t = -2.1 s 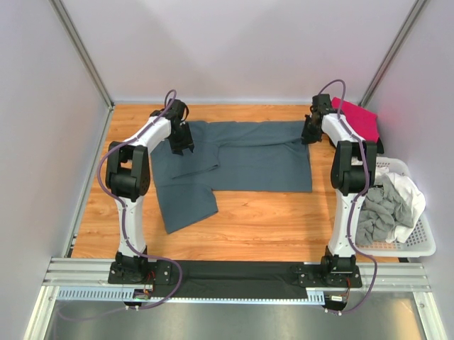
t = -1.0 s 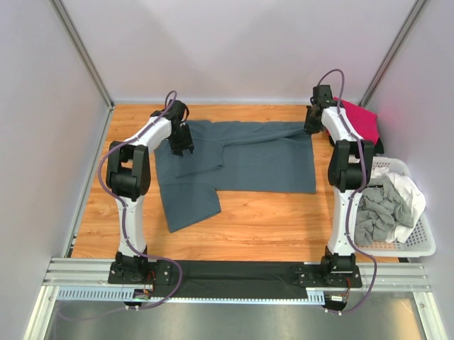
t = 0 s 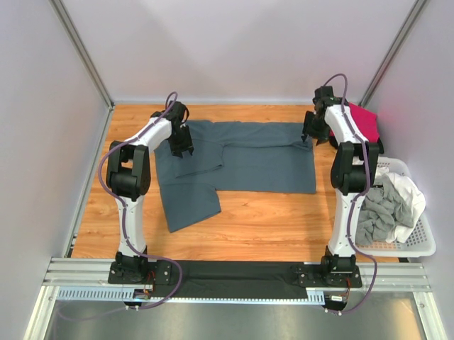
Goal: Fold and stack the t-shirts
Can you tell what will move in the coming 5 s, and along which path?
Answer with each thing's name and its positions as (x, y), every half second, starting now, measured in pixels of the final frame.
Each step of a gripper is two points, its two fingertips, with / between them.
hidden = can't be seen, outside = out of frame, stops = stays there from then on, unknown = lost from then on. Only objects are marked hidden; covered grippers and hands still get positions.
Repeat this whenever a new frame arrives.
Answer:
robot's left gripper: (183, 157)/(192, 154) (182, 153)/(190, 151) (183, 155)/(188, 153) (173, 162)/(177, 159) (161, 145)/(176, 137) (157, 206)/(175, 190) (165, 238)/(180, 224) (169, 235)/(179, 226) (169, 237)/(179, 228) (175, 233)/(175, 233) (173, 223)/(173, 223)
robot's right gripper: (305, 142)/(317, 144) (301, 125)/(301, 125) (298, 138)/(298, 138) (292, 133)/(294, 134) (289, 99)/(310, 106) (297, 148)/(319, 158) (302, 168)/(322, 180) (302, 167)/(323, 180) (304, 166)/(323, 179) (303, 166)/(322, 179) (305, 172)/(318, 181)

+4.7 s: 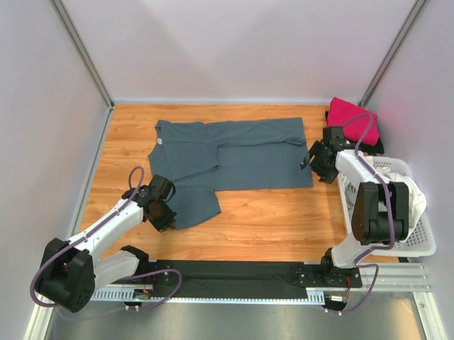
dark blue-grey t-shirt: (223, 163) (223, 162) (223, 162) (223, 162) (223, 161) (223, 161) (224, 161) (224, 161) (224, 161) (225, 159) (226, 152)
robot's left gripper: (173, 227)/(173, 227) (171, 222)/(171, 222) (170, 220)/(170, 220) (169, 219)/(169, 219) (167, 218)/(167, 218) (167, 218)/(167, 218) (167, 219)/(167, 219) (167, 219)/(167, 219) (167, 219)/(167, 219) (166, 202)/(166, 202) (161, 178)/(161, 178)
robot's right gripper: (303, 169)/(320, 180) (305, 175)/(318, 183) (308, 180)/(317, 185) (307, 181)/(318, 185) (302, 185)/(312, 189) (306, 186)/(314, 189) (308, 181)/(315, 184) (307, 183)/(313, 186) (311, 183)/(311, 183) (311, 177)/(311, 177) (316, 155)/(316, 155)

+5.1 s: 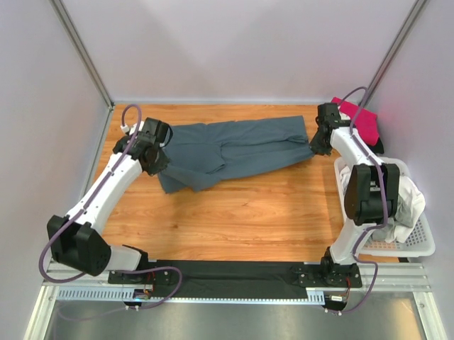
dark blue-grey t-shirt: (227, 149) (228, 143) (229, 140) (228, 137) (225, 134) (227, 134) (228, 143) (225, 157) (223, 170) (222, 175) (222, 170)
robot's left gripper: (161, 168)/(161, 168) (169, 122)/(169, 122) (178, 102)/(178, 102) (176, 94)/(176, 94) (178, 84)/(178, 84) (181, 84)/(181, 84) (161, 107)/(161, 107) (155, 176)/(155, 176) (143, 204)/(143, 204) (150, 205)/(150, 205) (155, 164)/(155, 164)
robot's right gripper: (317, 153)/(317, 153) (315, 150)/(315, 150) (320, 145)/(320, 145) (317, 137)/(317, 137) (315, 137)/(315, 137) (314, 136)/(314, 136) (315, 153)/(315, 153) (311, 175)/(311, 175) (310, 197)/(310, 197) (310, 190)/(310, 190) (311, 179)/(311, 179)

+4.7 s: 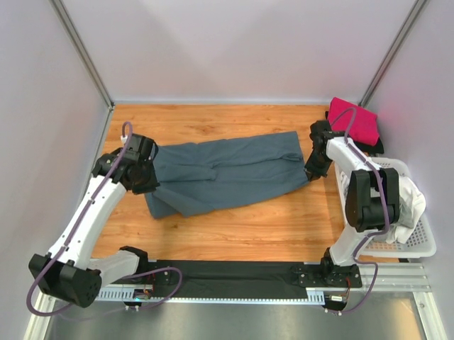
dark blue-grey t-shirt: (222, 174) (223, 166) (221, 162) (219, 159) (219, 158) (219, 157) (221, 160) (223, 167) (223, 173) (223, 171) (222, 167)
robot's left gripper: (153, 189)/(153, 189) (160, 147)/(160, 147) (164, 128)/(164, 128) (161, 120)/(161, 120) (159, 118)/(159, 118) (155, 117)/(155, 117) (152, 133)/(152, 133) (160, 190)/(160, 190) (154, 203)/(154, 203) (140, 184)/(140, 184) (141, 175)/(141, 175)
robot's right gripper: (311, 180)/(311, 180) (311, 179)/(311, 179) (311, 175)/(311, 175) (310, 164)/(310, 164) (309, 160)/(309, 160) (306, 153)/(306, 153) (308, 160)/(308, 160) (311, 182)/(311, 182) (313, 195)/(313, 195) (314, 193)/(314, 193) (313, 177)/(313, 177)

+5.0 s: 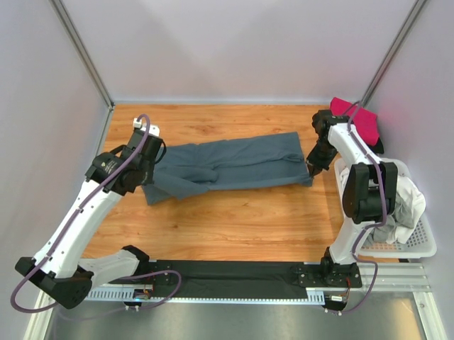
robot's left gripper: (141, 174)/(141, 174) (141, 162)/(141, 162) (147, 144)/(147, 144) (148, 141)/(148, 141) (149, 140)/(149, 140) (149, 142)/(149, 142) (150, 144)/(150, 144) (151, 145)/(151, 145) (155, 142)/(155, 142) (161, 130)/(161, 130) (167, 125)/(167, 125)
robot's right gripper: (313, 176)/(313, 176) (311, 169)/(311, 169) (311, 163)/(311, 163) (310, 156)/(310, 156) (309, 156)/(309, 156) (306, 155)/(306, 155) (304, 153)/(304, 153) (298, 146)/(300, 148) (295, 139)/(297, 141) stops

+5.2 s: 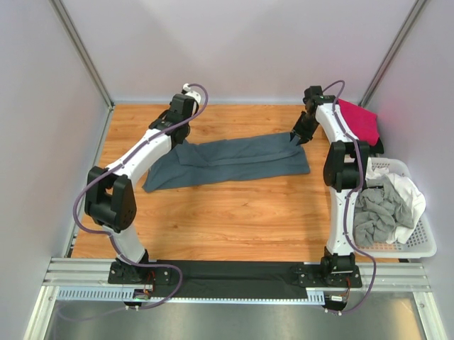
robot's left gripper: (169, 123)/(169, 123) (172, 120)/(172, 120) (168, 125)/(168, 125) (176, 132)/(176, 132) (169, 146)/(169, 146) (167, 164)/(167, 164) (166, 159)/(166, 159) (160, 161)/(160, 161) stops
robot's right gripper: (292, 142)/(297, 145) (292, 142)/(297, 145) (291, 142)/(296, 145) (289, 144)/(294, 147) (288, 146)/(294, 149) (289, 145)/(294, 148) (259, 132)/(267, 136) (191, 154)/(202, 157) (187, 156)/(195, 160) (181, 159)/(189, 164) (181, 160)/(189, 164)

